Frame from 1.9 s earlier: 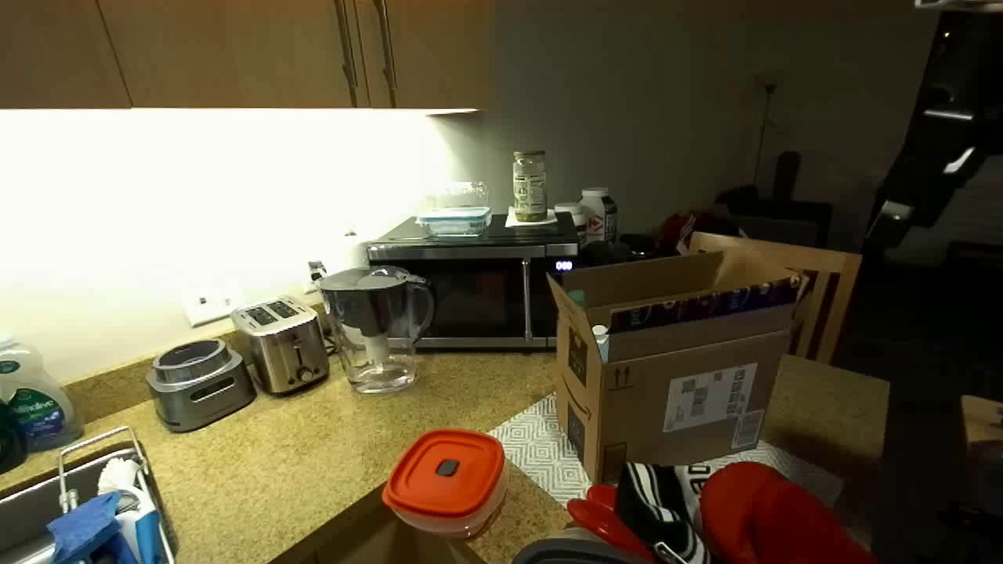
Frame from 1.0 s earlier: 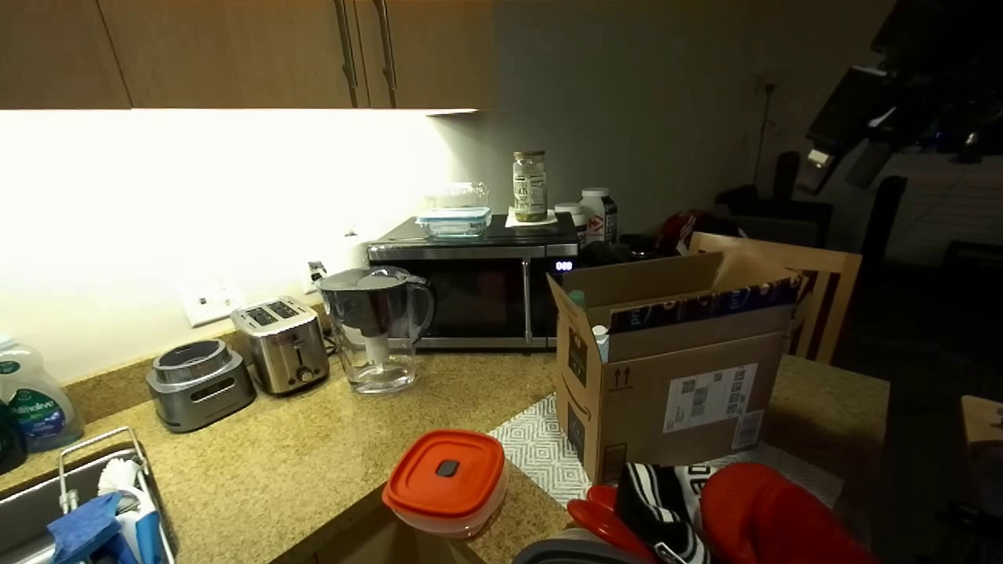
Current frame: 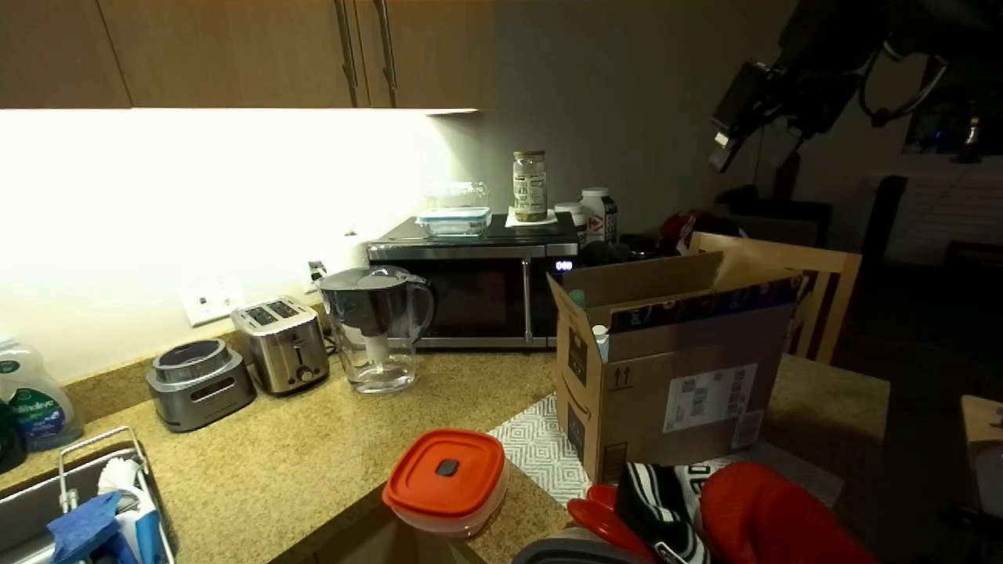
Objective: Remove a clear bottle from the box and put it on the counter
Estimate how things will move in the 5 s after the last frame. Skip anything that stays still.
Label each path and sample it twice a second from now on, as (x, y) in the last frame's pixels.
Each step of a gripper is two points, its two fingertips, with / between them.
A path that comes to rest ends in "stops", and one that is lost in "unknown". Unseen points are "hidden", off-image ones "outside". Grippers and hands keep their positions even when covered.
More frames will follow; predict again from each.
black robot gripper: (716, 169)/(779, 166) (681, 180)/(739, 175) (651, 198)/(702, 189) (615, 237)/(664, 219) (592, 255)/(637, 237) (584, 267)/(623, 249) (580, 271)/(617, 252) (585, 274)/(618, 255) (591, 277)/(618, 258) (597, 281)/(616, 261) (602, 284)/(614, 263)

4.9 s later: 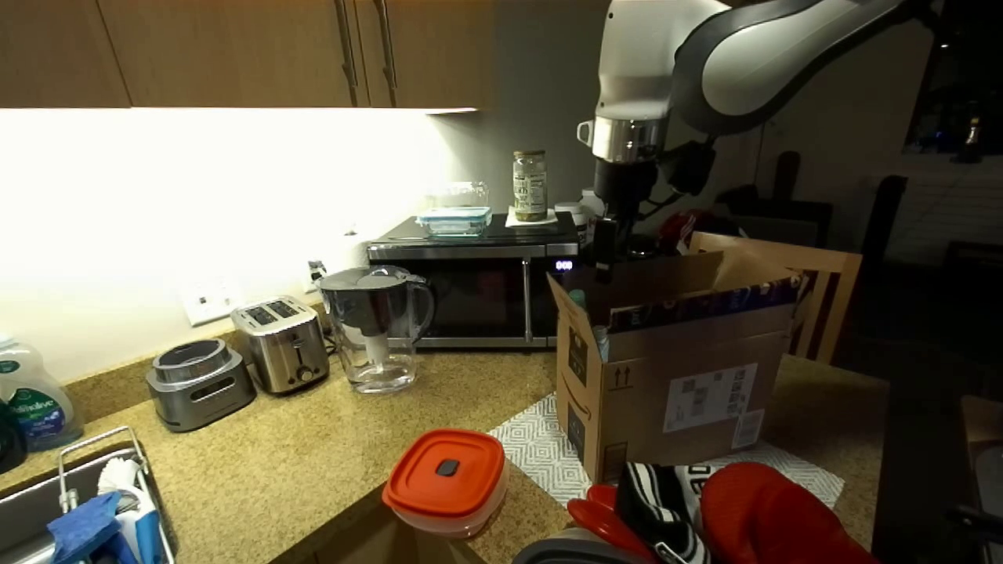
black robot gripper: (602, 284)/(614, 263) (602, 284)/(613, 265) (599, 296)/(610, 275) (596, 310)/(606, 286) (594, 320)/(602, 295) (594, 312)/(592, 289) (594, 305)/(582, 282) (592, 304)/(574, 281) (590, 309)/(571, 286) (589, 312)/(570, 290) (589, 317)/(570, 294)

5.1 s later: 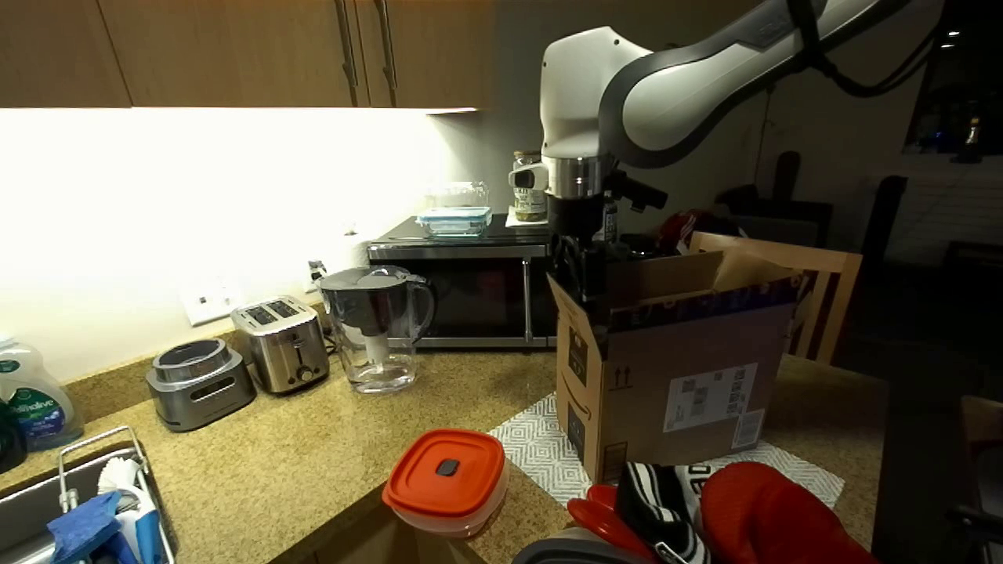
clear bottle with green cap: hidden hidden hidden hidden hidden (588, 277) (588, 260) (588, 241) (600, 226) (621, 219) (655, 219)
black robot gripper: (589, 318)/(570, 295) (589, 321)/(572, 297) (584, 314)/(574, 303) (583, 312)/(575, 304) (583, 293)/(576, 286) (583, 258)/(577, 251) (583, 236)/(577, 230) (583, 215)/(578, 210) (592, 200)/(593, 195) (612, 195)/(616, 190) (644, 198)/(649, 193)

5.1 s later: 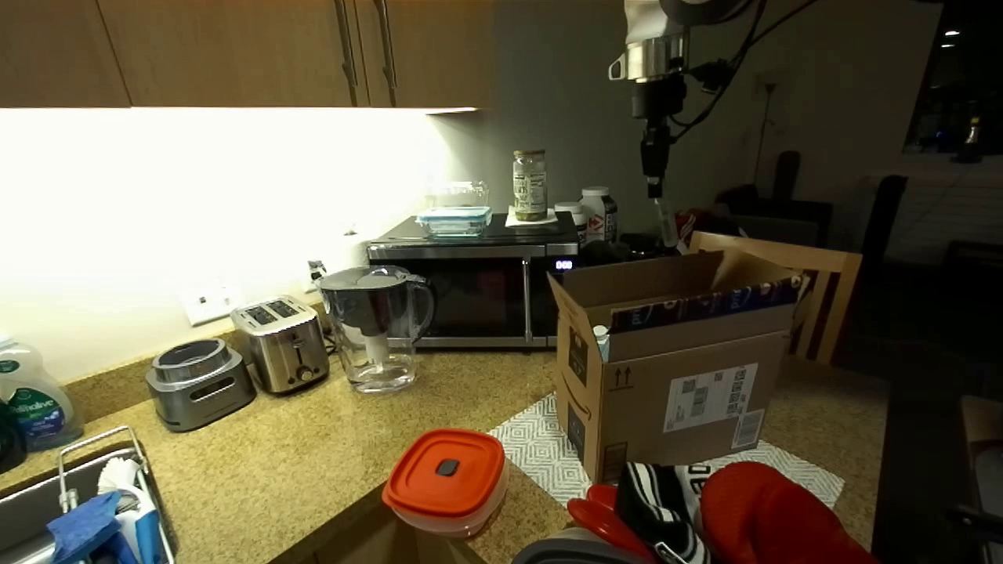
clear bottle with green cap: (664, 219) (700, 218) (723, 213) (744, 210) (750, 230) (760, 262) hidden (793, 322) (801, 335) (802, 354) (798, 372)
black robot gripper: (654, 199)/(658, 194) (687, 198)/(693, 193) (711, 194)/(718, 190) (732, 192)/(739, 188) (739, 213)/(746, 208) (754, 253)/(760, 249) (770, 281)/(776, 277) (787, 305)/(793, 300) (795, 318)/(801, 313) (797, 338)/(804, 333) (789, 356)/(797, 353)

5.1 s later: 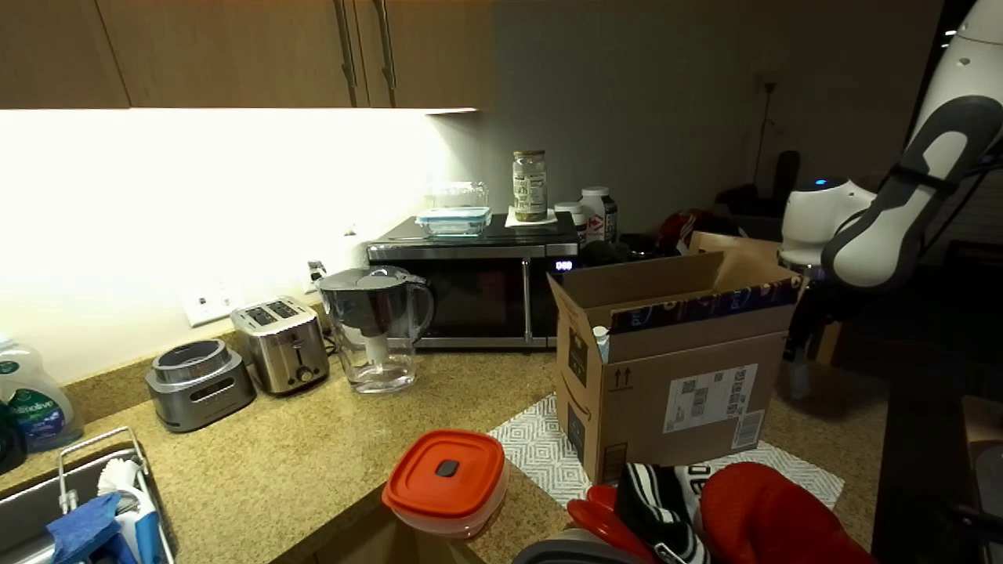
clear bottle with green cap: (798, 374) (788, 373) hidden hidden hidden (771, 379) stops
black robot gripper: (788, 359)/(796, 356) (784, 356)/(791, 353) (778, 356)/(788, 352) (770, 356)/(784, 351) (762, 354)/(782, 346) (754, 351)/(779, 342) (766, 333)/(786, 322) (783, 311)/(794, 298) (767, 296)/(778, 283) (743, 283)/(756, 270) (719, 269)/(733, 257)

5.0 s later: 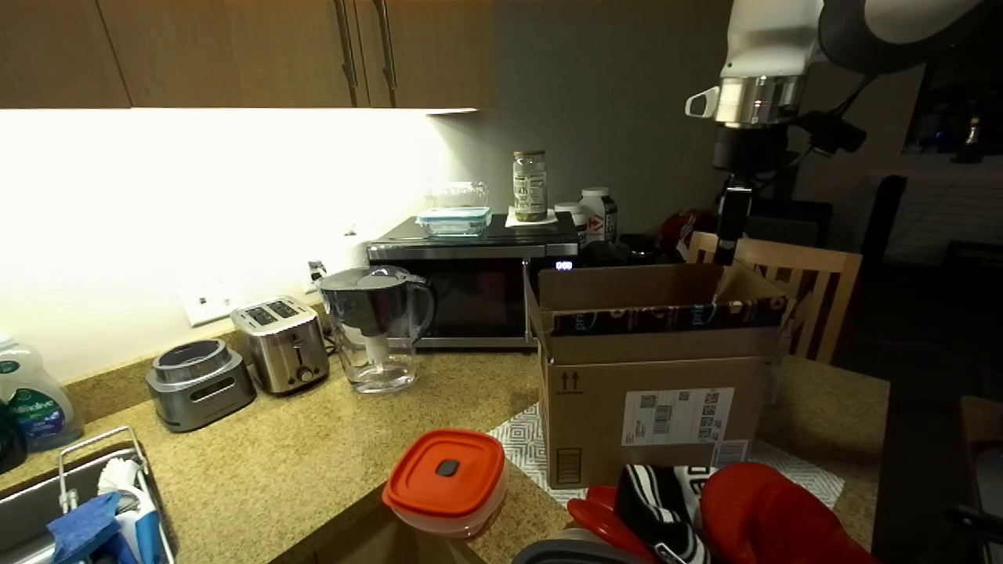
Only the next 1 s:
black robot gripper: (719, 269)/(733, 257) (700, 274)/(718, 262) (699, 276)/(716, 263)

